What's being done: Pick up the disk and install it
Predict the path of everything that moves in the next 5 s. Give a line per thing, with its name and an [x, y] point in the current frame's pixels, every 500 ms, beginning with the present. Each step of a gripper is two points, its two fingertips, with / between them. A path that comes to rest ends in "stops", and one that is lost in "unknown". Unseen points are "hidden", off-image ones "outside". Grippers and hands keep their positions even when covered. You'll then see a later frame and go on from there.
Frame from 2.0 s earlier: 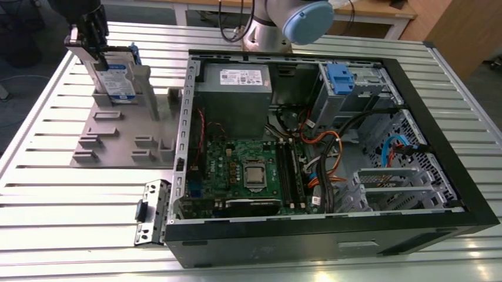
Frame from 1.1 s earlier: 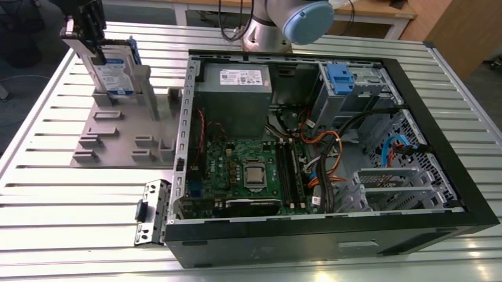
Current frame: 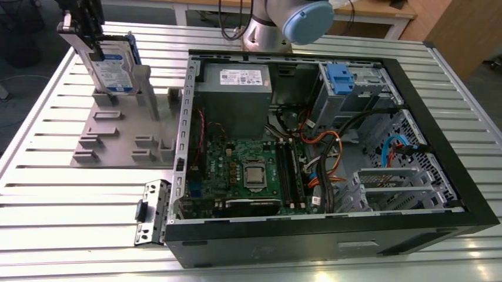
hard disk in blue caddy: [112, 67] [111, 63] [110, 61] [109, 60] [108, 59] [107, 57] [107, 55] [106, 54] [105, 52] stops
gripper: [102, 51]/[98, 59] [100, 47]/[96, 56] [99, 45]/[95, 54] [99, 44]/[95, 52] [98, 42]/[94, 50] [97, 40]/[93, 49] [97, 39]/[92, 47] [96, 37]/[92, 46] [95, 35]/[91, 44] [94, 33]/[90, 42] [93, 32]/[89, 40]

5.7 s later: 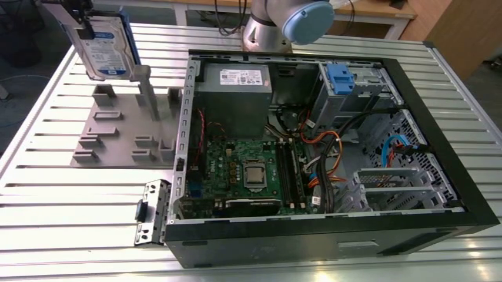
hard disk in blue caddy: [103, 47] [102, 45] [101, 43] [100, 41] [99, 39] [98, 37] [97, 35] [95, 32] [95, 30] [93, 27] [92, 25]
gripper: [92, 29]/[88, 38] [91, 27]/[87, 35] [90, 24]/[86, 33] [89, 22]/[85, 31] [88, 20]/[84, 29] [87, 18]/[82, 26] [86, 15]/[81, 23] [85, 12]/[80, 20] [84, 9]/[79, 18] [82, 7]/[77, 15] [81, 4]/[76, 12]

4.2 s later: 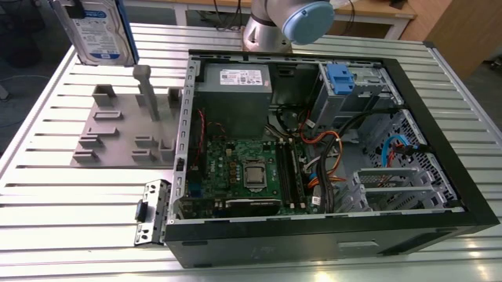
hard disk in blue caddy: [94, 29] [93, 26] [92, 24] [91, 21] [90, 19] [88, 15] [86, 11] [84, 7] [83, 4] [82, 1] [81, 0]
gripper: [83, 8]/[78, 17] [82, 5]/[77, 14] [81, 2]/[75, 11] outside/[74, 7] outside/[72, 4] outside outside outside outside outside outside

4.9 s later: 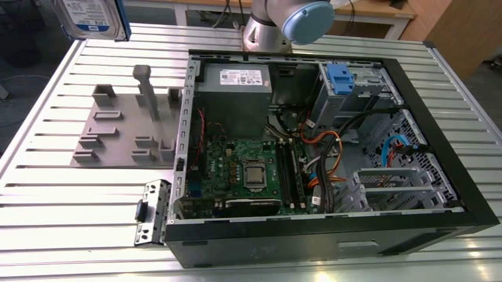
hard disk in blue caddy: [81, 0] [80, 0] [79, 0] [78, 0] [77, 0] [75, 0] [74, 0] [72, 0] [71, 0] stops

